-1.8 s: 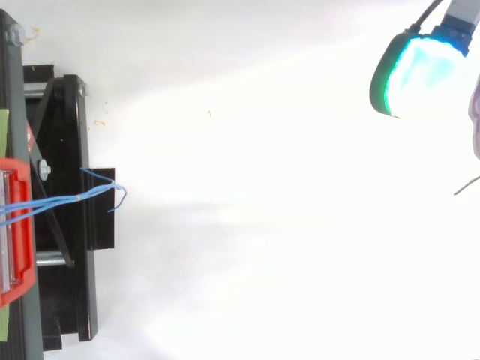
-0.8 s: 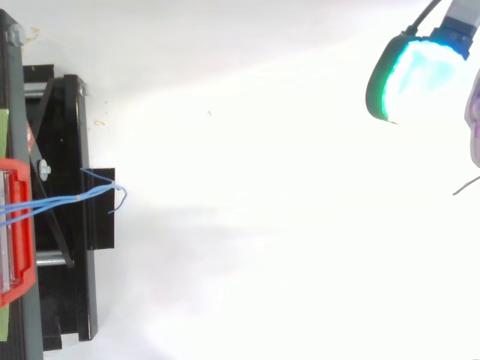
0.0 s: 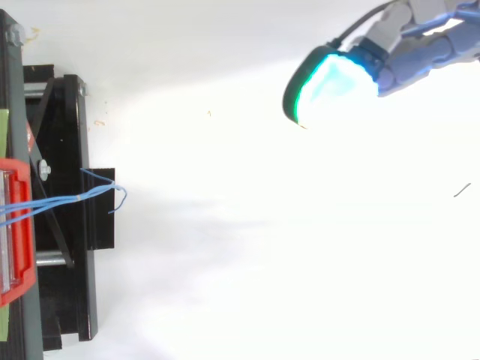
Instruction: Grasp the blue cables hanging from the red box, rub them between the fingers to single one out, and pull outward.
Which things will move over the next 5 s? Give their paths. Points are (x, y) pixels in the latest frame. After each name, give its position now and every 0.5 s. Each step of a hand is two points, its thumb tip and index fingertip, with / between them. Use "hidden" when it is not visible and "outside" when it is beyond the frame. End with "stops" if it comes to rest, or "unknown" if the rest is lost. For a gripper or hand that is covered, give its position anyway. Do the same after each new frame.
blue cables: (69, 199) (69, 199) (69, 199) (69, 199) (69, 199) (69, 199) (69, 201) (69, 203) (69, 205) (70, 218) (72, 224)
robot hand with glowing fingertips: (478, 204)/(312, 124) (414, 206)/(264, 132) (354, 210)/(224, 138) (275, 219)/(182, 159) (198, 220)/(133, 176) (156, 201)/(93, 158) (141, 209)/(86, 168) (130, 221)/(84, 182) (119, 233)/(83, 197) (102, 275)/(78, 247) (95, 298)/(73, 275)

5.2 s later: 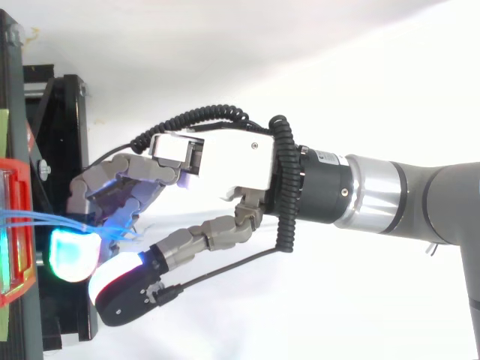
blue cables: (72, 224) (77, 217) (78, 211) (77, 205) (78, 200) (83, 205) (84, 200) (86, 200) (91, 201) (95, 205) (95, 204)
robot hand with glowing fingertips: (95, 300)/(72, 277) (96, 281)/(78, 259) (98, 263)/(83, 243) (99, 245)/(87, 228) (91, 236)/(80, 218) (89, 232)/(85, 223) (96, 234)/(90, 220) (92, 226)/(90, 220) (98, 231)/(93, 219) (102, 239)/(95, 221) (100, 237)/(95, 222)

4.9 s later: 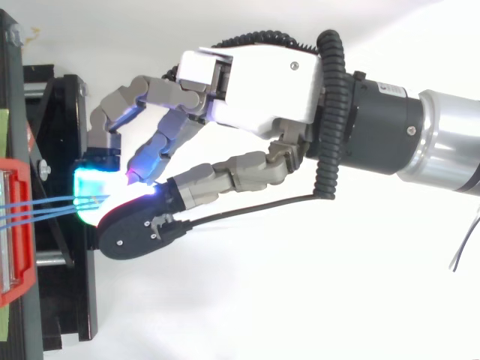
blue cables: (95, 204) (97, 203) (96, 202) (96, 204) (97, 204) (100, 202) (101, 203) (104, 206) (94, 212) (97, 217) (92, 218)
robot hand with glowing fingertips: (98, 234)/(95, 222) (106, 244)/(96, 223) (104, 242)/(94, 223) (99, 230)/(96, 223) (106, 239)/(99, 223) (112, 240)/(105, 223) (111, 238)/(106, 224) (120, 247)/(109, 224) (124, 252)/(111, 227) (111, 235)/(110, 228) (126, 240)/(109, 220)

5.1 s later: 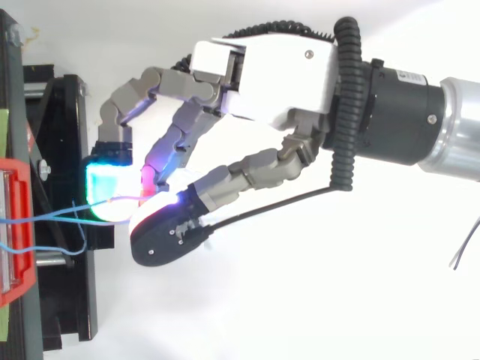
blue cables: (90, 218) (91, 212) (91, 209) (89, 212) (93, 213) (95, 213) (97, 213) (98, 212) (95, 218) stops
robot hand with glowing fingertips: (131, 242)/(109, 218) (119, 232)/(107, 216) (111, 222)/(107, 215) (114, 218)/(115, 217) (106, 211)/(113, 217) (105, 210)/(113, 218) (111, 217)/(116, 217) (124, 231)/(123, 217) (128, 240)/(130, 229) (113, 245)/(120, 235) (102, 250)/(113, 237)

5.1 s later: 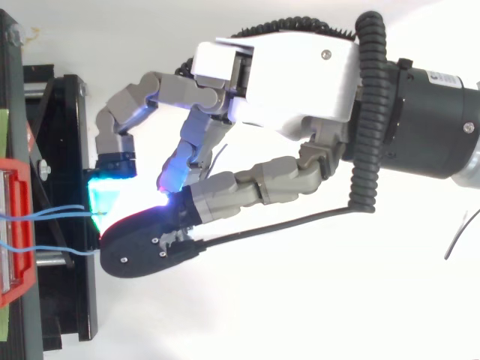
blue cables: (96, 217) (96, 221) (97, 225) (98, 227) stops
robot hand with glowing fingertips: (101, 250)/(112, 238) (105, 257)/(117, 244) (120, 265)/(129, 252) (139, 271)/(144, 258) (158, 276)/(159, 264) (166, 278)/(165, 266) stops

